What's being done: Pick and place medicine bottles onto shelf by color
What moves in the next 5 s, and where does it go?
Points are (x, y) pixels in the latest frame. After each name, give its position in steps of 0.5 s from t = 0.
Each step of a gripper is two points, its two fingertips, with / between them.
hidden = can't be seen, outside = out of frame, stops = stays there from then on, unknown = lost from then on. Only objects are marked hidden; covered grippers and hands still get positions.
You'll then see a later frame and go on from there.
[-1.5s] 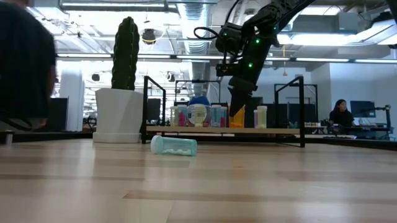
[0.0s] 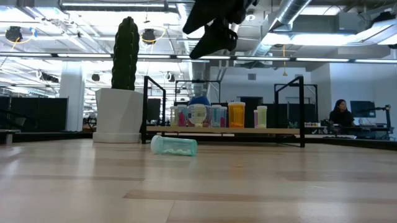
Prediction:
teal pill bottle with white cap: (174, 146) (174, 146) (174, 146) (174, 146) (177, 146) (176, 146) (176, 146) (182, 109) (189, 64) (196, 19) hidden
robot's right gripper: (185, 33)/(193, 59) (174, 38)/(186, 66) (158, 121)/(179, 132) (170, 154)/(184, 152) (189, 141)/(193, 141) (181, 69)/(184, 74) (167, 130)/(175, 132) (168, 153)/(176, 152) (174, 149)/(177, 149) (182, 18)/(185, 24) outside

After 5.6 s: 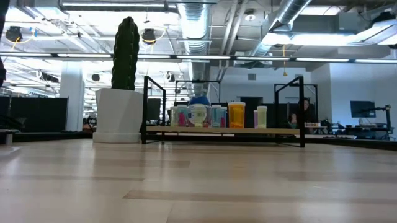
robot's left gripper: outside outside outside outside outside (242, 0)/outside (239, 8)/(241, 2) (238, 8)/(240, 2) outside outside (240, 1)/outside

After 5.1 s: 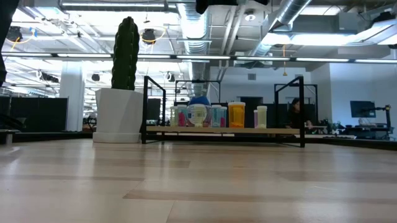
teal pill bottle with white cap: hidden hidden hidden (260, 97) (260, 104) (259, 111) (259, 115) stops
robot's left gripper: (240, 1)/outside (229, 16)/(237, 1) (219, 19)/(227, 7) (215, 23)/(223, 12) (215, 23)/(223, 12) (215, 23)/(223, 13) (215, 24)/(223, 13) (215, 23)/(223, 13) (214, 24)/(223, 14) (214, 24)/(222, 14) (164, 6)/outside
robot's right gripper: outside (258, 24)/(260, 30) (262, 76)/(264, 79) (255, 99)/(258, 101) (253, 111)/(258, 113) (253, 113)/(259, 116) (251, 113)/(258, 115) (251, 120)/(258, 122) (247, 118)/(257, 119) (248, 97)/(258, 99) (254, 58)/(259, 63)

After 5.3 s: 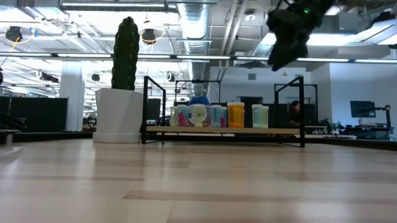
robot's left gripper: (124, 0)/outside (111, 18)/(112, 5) (120, 32)/(120, 19) (119, 54)/(119, 41) (116, 70)/(119, 57) (109, 94)/(114, 83) (110, 93)/(114, 82) (110, 84)/(114, 72) (108, 66)/(110, 52) stops
robot's right gripper: (266, 64)/(272, 70) (261, 52)/(265, 63) (259, 57)/(262, 70) (263, 68)/(267, 81) (268, 79)/(272, 91) (272, 90)/(276, 100) (272, 90)/(276, 100) (281, 75)/(283, 86) (294, 44)/(294, 59) (308, 20)/(305, 37) (308, 28)/(307, 43)

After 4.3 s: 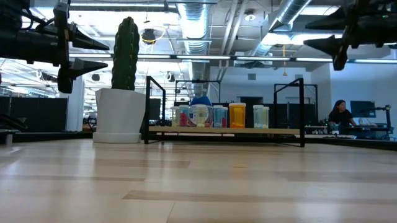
robot's right gripper: (303, 28)/(300, 44) (310, 19)/(308, 35) (306, 45)/(308, 58) (308, 72)/(313, 82) (308, 85)/(315, 94) stops

